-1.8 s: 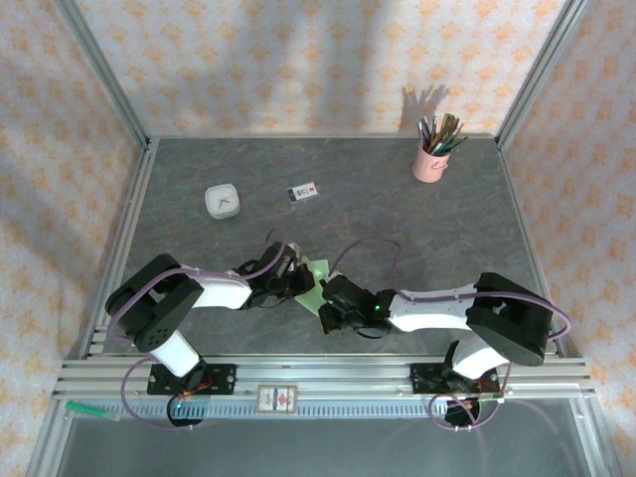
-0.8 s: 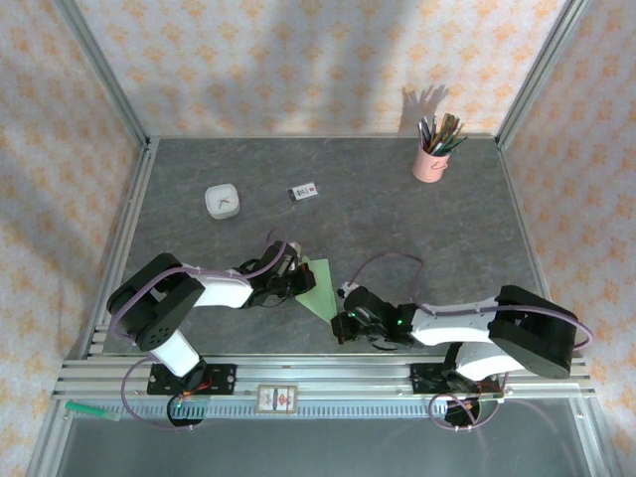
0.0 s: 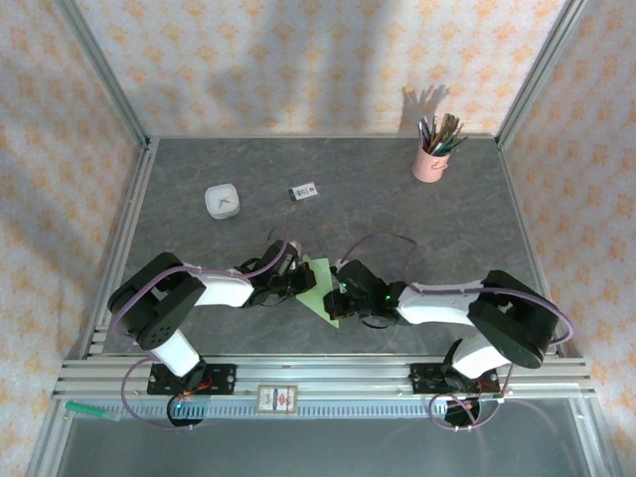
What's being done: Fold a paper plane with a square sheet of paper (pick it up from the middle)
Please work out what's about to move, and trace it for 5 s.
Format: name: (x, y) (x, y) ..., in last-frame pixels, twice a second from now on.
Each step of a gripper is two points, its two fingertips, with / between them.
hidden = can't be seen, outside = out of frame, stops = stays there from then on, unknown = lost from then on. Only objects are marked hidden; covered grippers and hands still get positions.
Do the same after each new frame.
robot's left gripper: (313, 280)/(314, 280) (313, 280)/(314, 280) (313, 280)/(314, 279) (313, 279)/(314, 279) (314, 278)/(314, 278) (315, 272)/(318, 271) (325, 292)/(325, 291) (320, 289)/(321, 289) (316, 274)/(317, 274) (312, 257)/(312, 257) (296, 237)/(299, 236)
robot's right gripper: (326, 303)/(326, 303) (331, 315)/(331, 315) (337, 325)/(337, 325) (325, 297)/(325, 297) (329, 306)/(329, 306) stops

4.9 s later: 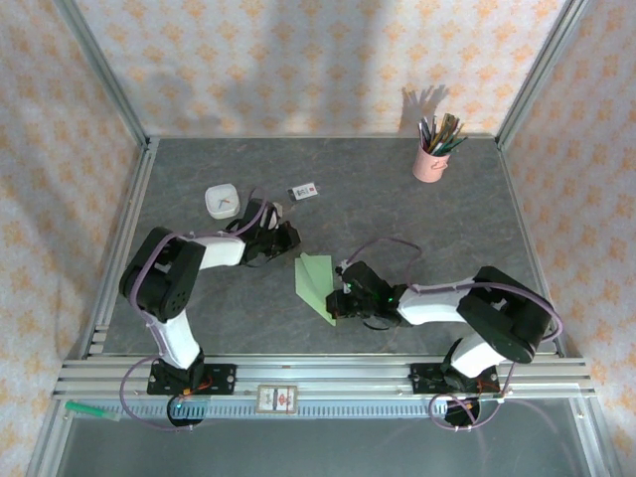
green folded paper: (316, 285) (317, 287) (318, 288) (320, 288) (327, 282) (333, 277) (335, 274) (329, 275) (325, 277) (325, 275) (329, 271)
robot's left gripper: (297, 240)/(299, 239) (293, 250)/(299, 247) (293, 254)/(299, 252) (293, 255)/(299, 253) (291, 254)/(297, 251) (267, 237)/(276, 233) (257, 240)/(266, 235) (297, 267)/(300, 266) (311, 270)/(313, 269) (317, 266)/(320, 266) (325, 261)/(328, 260)
robot's right gripper: (329, 305)/(329, 305) (329, 287)/(337, 287) (328, 289)/(338, 290) (326, 290)/(328, 290) (352, 259)/(352, 259) (342, 275)/(342, 275) (307, 282)/(317, 280) (343, 283)/(343, 283) (333, 292)/(333, 292) (324, 288)/(324, 288) (343, 267)/(349, 269)

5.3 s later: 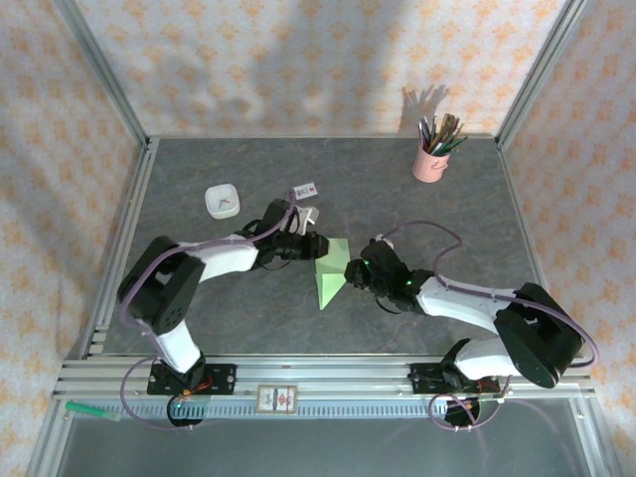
robot's left gripper: (325, 249)/(330, 248) (330, 278)/(331, 278) (324, 284)/(324, 284) (321, 285)/(322, 285) (321, 285)/(322, 285) (321, 280)/(326, 280) (319, 287)/(331, 294) (321, 287)/(335, 297) (326, 284)/(334, 290) (330, 286)/(332, 288) (328, 291)/(331, 293)
robot's right gripper: (350, 270)/(360, 273) (359, 266)/(372, 270) (348, 270)/(363, 274) (336, 271)/(351, 275) (338, 269)/(342, 271) (341, 269)/(341, 269) (344, 273)/(344, 273) (342, 275)/(342, 275) stops

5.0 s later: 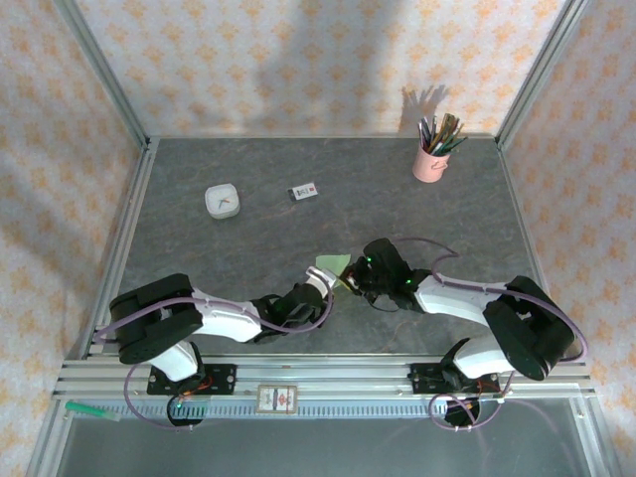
robot's right gripper: (341, 278)/(341, 278) (341, 277)/(341, 277) (341, 277)/(341, 277) (341, 278)/(341, 278) (341, 278)/(341, 278) (340, 278)/(341, 279) (346, 269)/(352, 275) (343, 252)/(352, 255) (350, 260)/(364, 265) (344, 268)/(356, 277) (347, 272)/(348, 272)

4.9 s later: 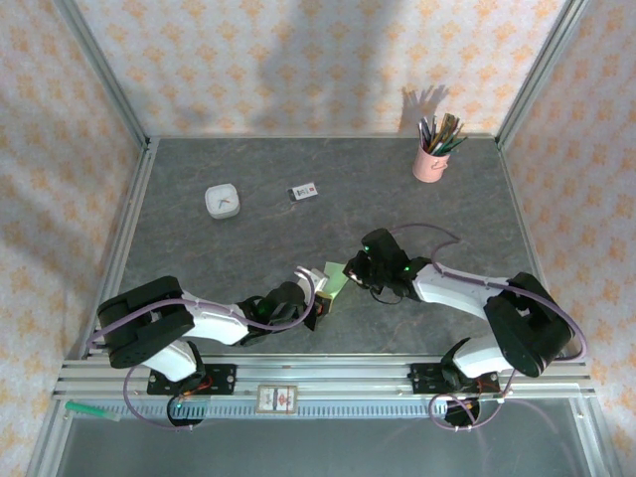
robot's left gripper: (331, 298)/(332, 298) (325, 297)/(330, 301) (325, 294)/(335, 302) (324, 296)/(334, 305) (325, 298)/(332, 303) (329, 301)/(330, 302) (326, 304)/(326, 304) (328, 305)/(329, 305) (326, 311)/(326, 311) stops
robot's right gripper: (347, 271)/(349, 273) (348, 272)/(348, 272) (347, 272)/(347, 272) (347, 272)/(347, 272) (347, 273)/(347, 273) (347, 274)/(347, 274) (348, 270)/(355, 274) (351, 259)/(359, 263) (348, 260)/(354, 262) (339, 271)/(343, 272) (332, 291)/(334, 290)

